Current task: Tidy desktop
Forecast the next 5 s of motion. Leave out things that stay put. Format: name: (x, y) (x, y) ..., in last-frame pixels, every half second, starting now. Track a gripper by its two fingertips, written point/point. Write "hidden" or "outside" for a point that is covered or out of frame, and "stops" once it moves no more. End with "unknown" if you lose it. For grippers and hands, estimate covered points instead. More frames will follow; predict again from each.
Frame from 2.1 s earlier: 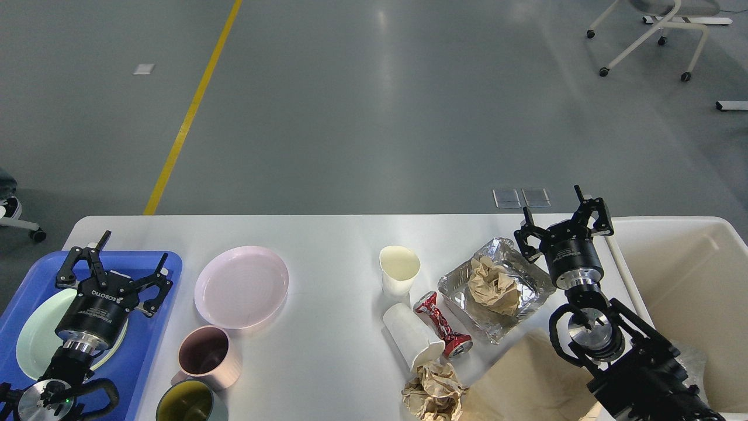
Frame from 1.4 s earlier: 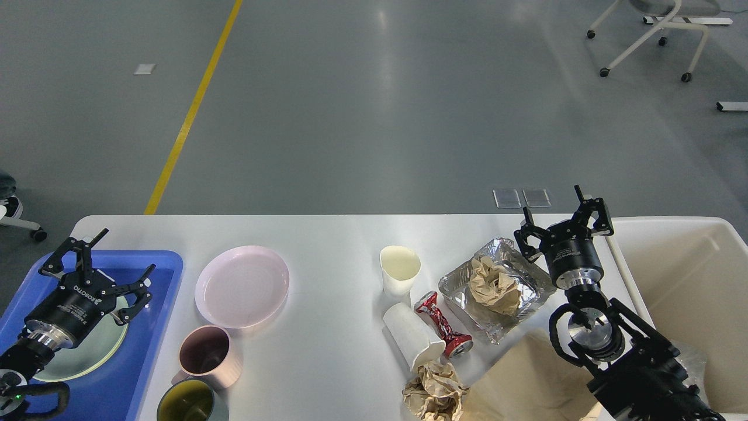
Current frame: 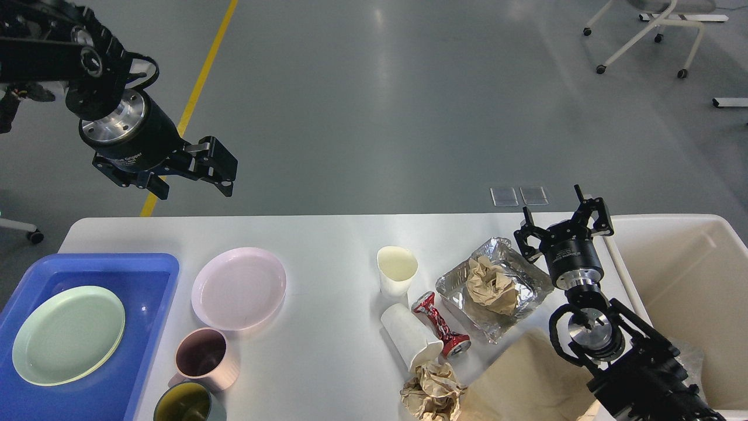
dark teal mug: (189, 408) (193, 408) (192, 408) (192, 408) (192, 408) (193, 409) (200, 413) (180, 388) (141, 337) (96, 305) (35, 343)
robot's left gripper: (229, 192)/(168, 192) (217, 218)/(141, 227) (225, 264)/(156, 274) (184, 371)/(125, 380) (185, 406)/(139, 412) (193, 411)/(166, 414) outside (175, 415)/(175, 415) (108, 322)/(108, 322) (67, 293)/(67, 293) outside

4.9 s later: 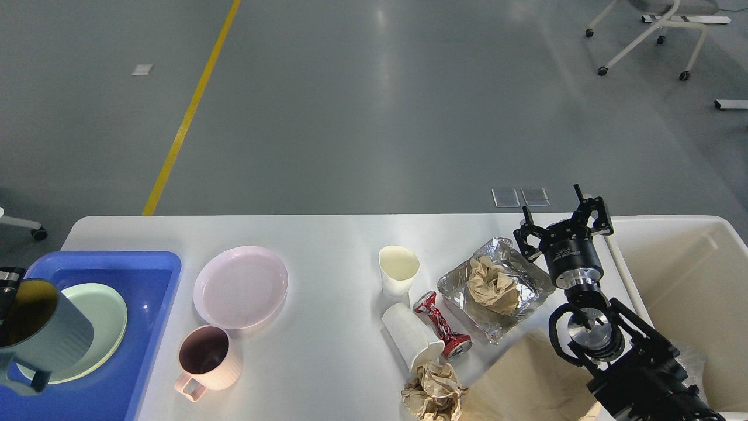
dark teal mug: (42, 332) (6, 385) (2, 395) (0, 403) stops
robot's left gripper: outside outside outside outside outside outside outside (108, 188)/(32, 201) (206, 218)/(127, 229) (197, 255)/(123, 269) (199, 333)/(142, 339)

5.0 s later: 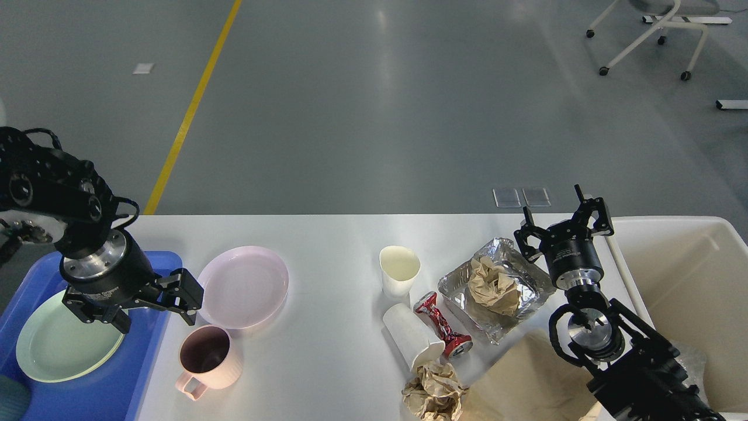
pink mug: (210, 360) (210, 360) (211, 360) (214, 359) (205, 360) (202, 330) (191, 296) (172, 297) (88, 326) (66, 379) (70, 395)
robot's left gripper: (198, 331)/(140, 336) (203, 346)/(151, 351) (225, 352)/(184, 355) (202, 360)/(194, 361) (183, 363)/(183, 363) (183, 331)/(183, 331) (167, 286)/(167, 286) (149, 301)/(149, 301) (53, 324)/(53, 324) (48, 397)/(48, 397) (47, 407)/(44, 408)

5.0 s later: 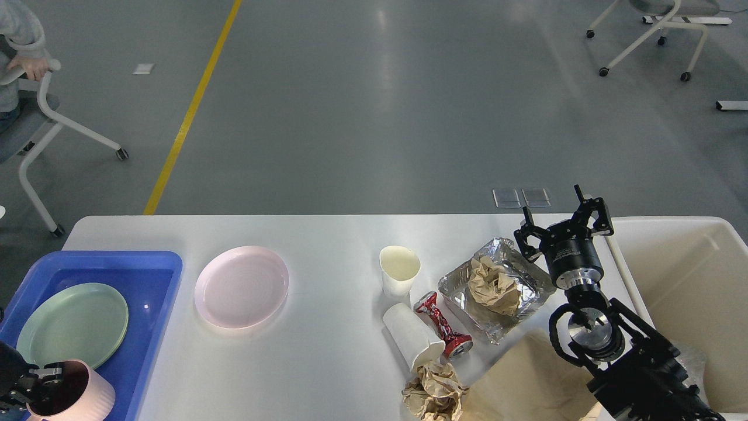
robot's left gripper: (47, 407)/(45, 408) (75, 395)/(13, 416) (65, 386)/outside (65, 258)/outside (193, 225)/(118, 237) (202, 216)/(128, 231) (222, 236)/(162, 252) (236, 280)/(193, 305) (226, 305)/(188, 334) (224, 304)/(191, 331) (221, 310)/(205, 328)

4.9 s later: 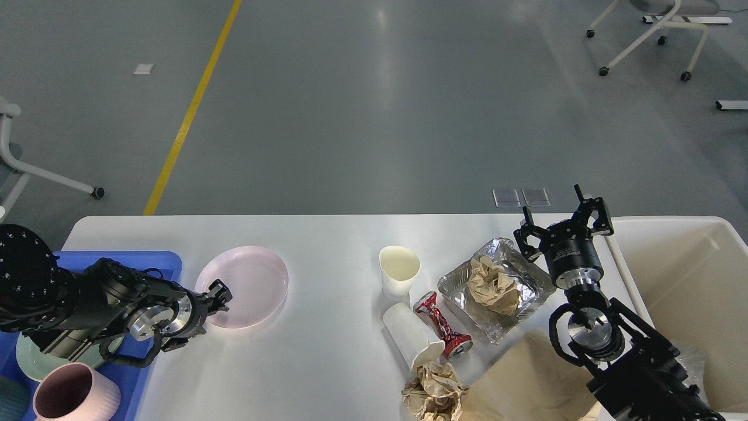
pink plate: (242, 287) (242, 287) (242, 287) (247, 291) (249, 294) (246, 278) (219, 246) (192, 214) (95, 235) (42, 290) (49, 313)
robot's left gripper: (223, 310)/(206, 328) (217, 312)/(204, 329) (217, 318)/(209, 328) (218, 328)/(218, 328) (218, 332)/(218, 332) (208, 313)/(208, 313) (175, 251)/(175, 251) (138, 233)/(138, 233) (12, 270)/(12, 270) outside (5, 355)/(5, 355)

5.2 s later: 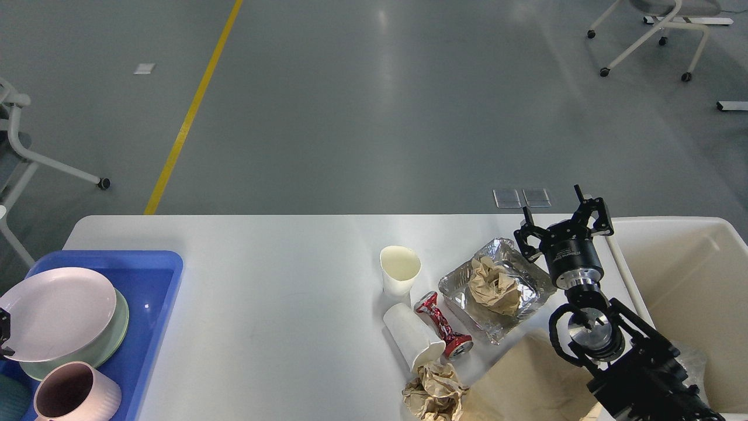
pink plate: (56, 315) (58, 322) (61, 327) (68, 331) stops
robot's left gripper: (7, 355)/(7, 355) (15, 338)/outside (21, 310)/outside (38, 192)/(8, 236) (67, 75)/(91, 129) (62, 88)/(121, 123) (91, 185)/(147, 207) (91, 185)/(147, 206) (107, 184)/(162, 205) (132, 202)/(184, 222) (124, 208)/(179, 224)

